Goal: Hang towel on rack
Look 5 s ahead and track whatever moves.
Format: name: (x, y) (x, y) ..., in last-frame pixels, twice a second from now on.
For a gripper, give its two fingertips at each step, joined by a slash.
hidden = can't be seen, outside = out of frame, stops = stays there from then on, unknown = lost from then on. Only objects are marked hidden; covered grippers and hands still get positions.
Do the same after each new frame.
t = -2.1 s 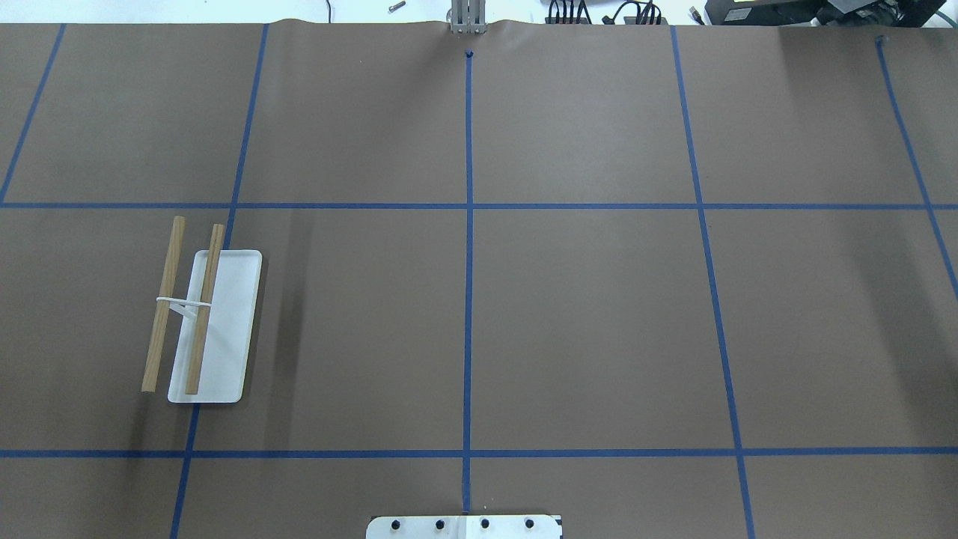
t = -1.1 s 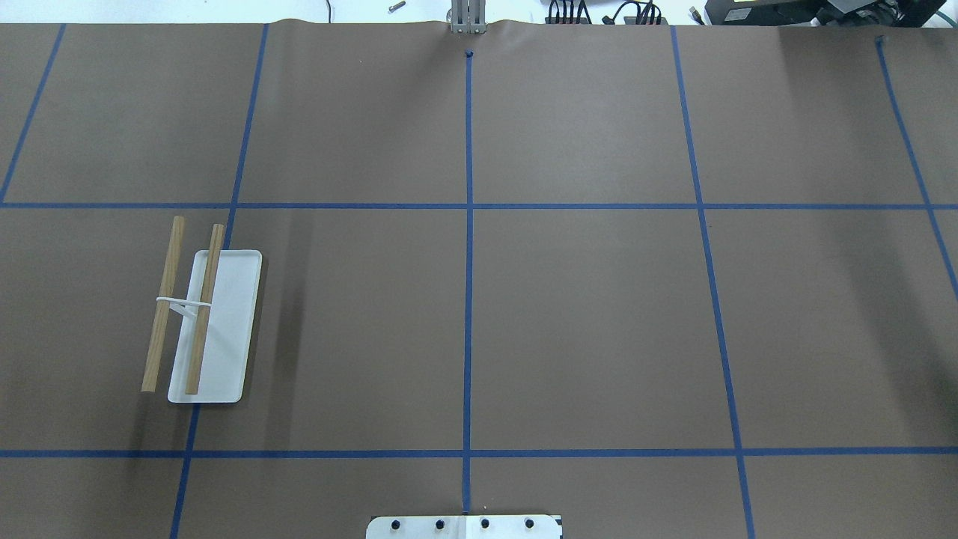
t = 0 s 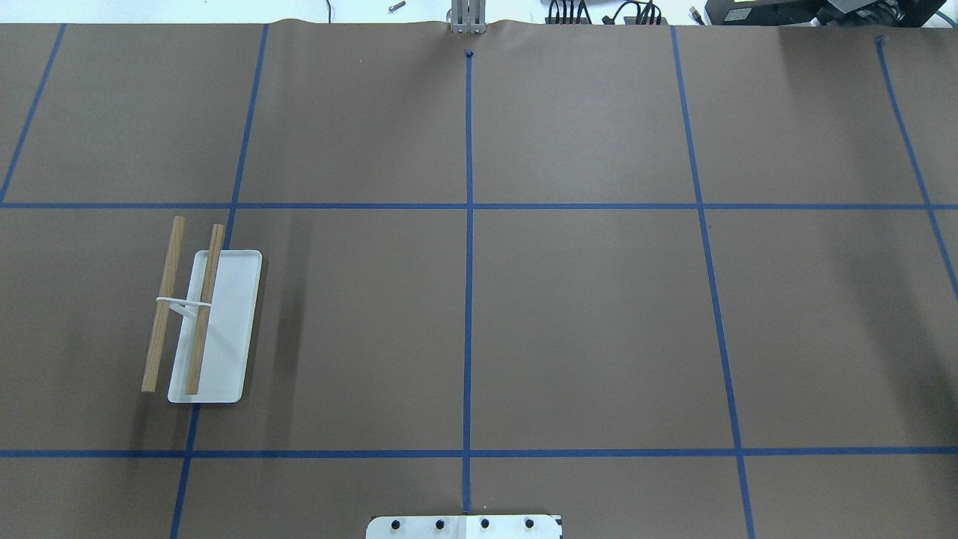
blue towel: hidden hidden hidden hidden hidden hidden hidden hidden hidden (900, 261) (814, 200)
robot's right gripper: outside outside outside outside outside outside outside outside outside (886, 208)/(887, 207) (817, 137)/(818, 136)

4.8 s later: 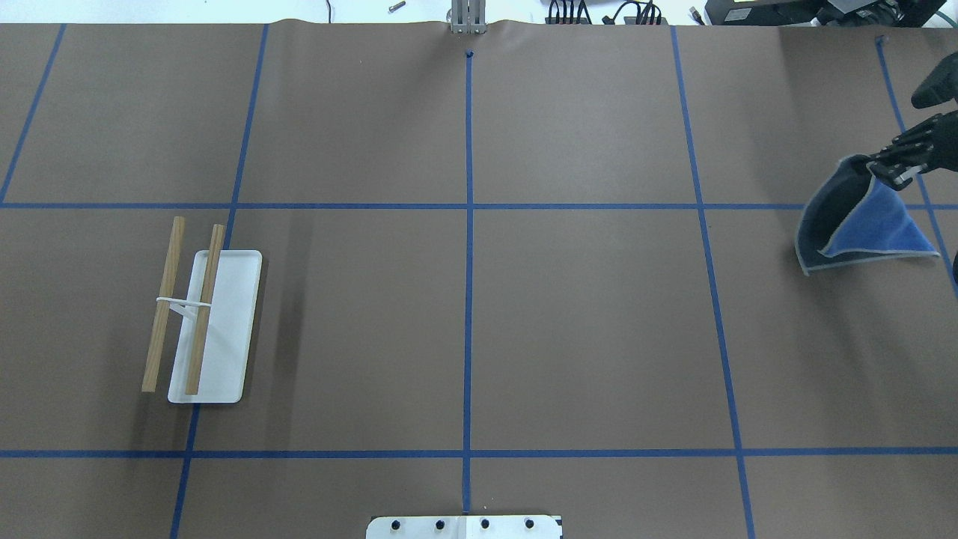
blue towel: (861, 220) (741, 168) (628, 153) (536, 175) (472, 207) (449, 220) (442, 221) (438, 221) (434, 220) (423, 214) (407, 211)
robot's left gripper: outside outside outside/(16, 73) (195, 110)/(235, 67) (314, 153)/(349, 99) (369, 183)/(400, 126) (404, 182)/(425, 137) (410, 178)/(426, 144) (418, 161)/(418, 161) (413, 151)/(414, 150) (391, 150)/(392, 149)
robot's right gripper: (851, 167)/(852, 166) (755, 108)/(756, 106) (632, 94)/(633, 93) (531, 113)/(533, 112) (460, 150)/(462, 149) (435, 160)/(437, 159) (428, 159)/(429, 159) (425, 158)/(427, 157) (426, 159)/(428, 158) (433, 153)/(471, 141) (515, 118)/(577, 103)

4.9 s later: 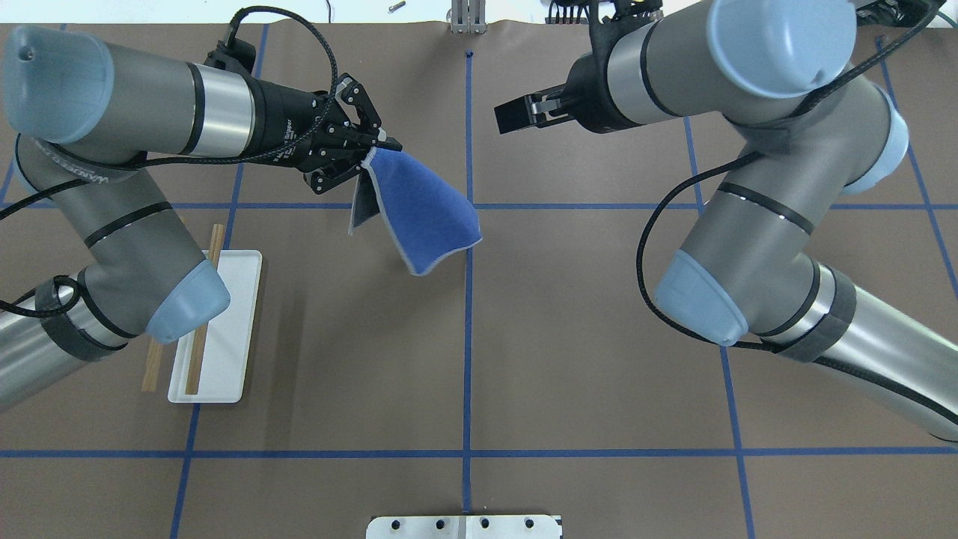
blue towel: (413, 208) (365, 230) (309, 236) (262, 221) (245, 223) (200, 209) (188, 210) (185, 216) (182, 222) (177, 237) (177, 238)
robot's left gripper: (395, 147)/(396, 146) (357, 167)/(357, 167) (276, 186)/(276, 185) (234, 178)/(234, 177) (219, 182)/(219, 182) (155, 164)/(155, 165) (117, 189)/(118, 190) (114, 197)/(115, 198) (118, 218)/(119, 218) (101, 238)/(108, 245) (70, 220)/(94, 240)
robot's right gripper: (503, 122)/(565, 107) (606, 90)/(662, 74) (708, 76)/(760, 52) (762, 74)/(812, 47) (774, 69)/(824, 42) (851, 67)/(896, 40) (952, 111)/outside outside outside outside outside

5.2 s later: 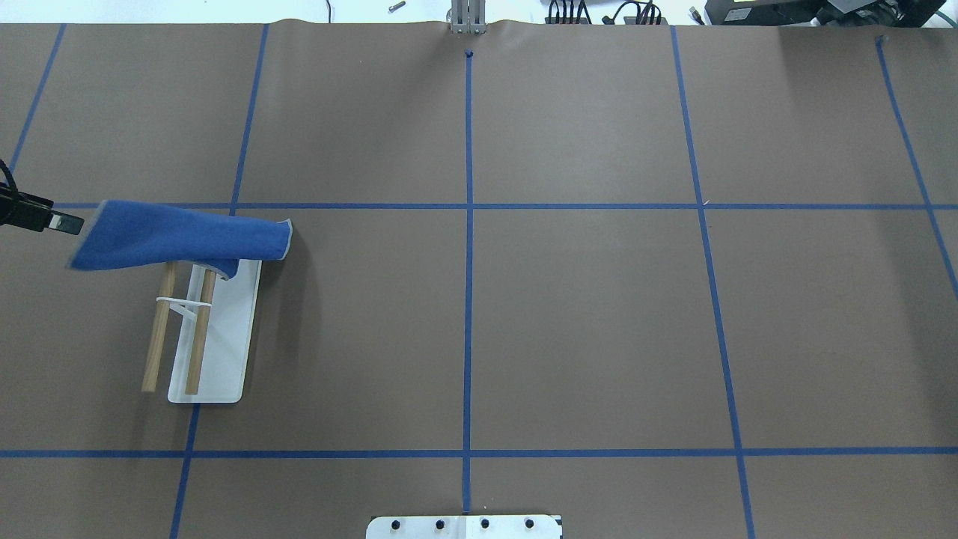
robot's left gripper: (53, 209)/(81, 228) outside outside outside outside stops

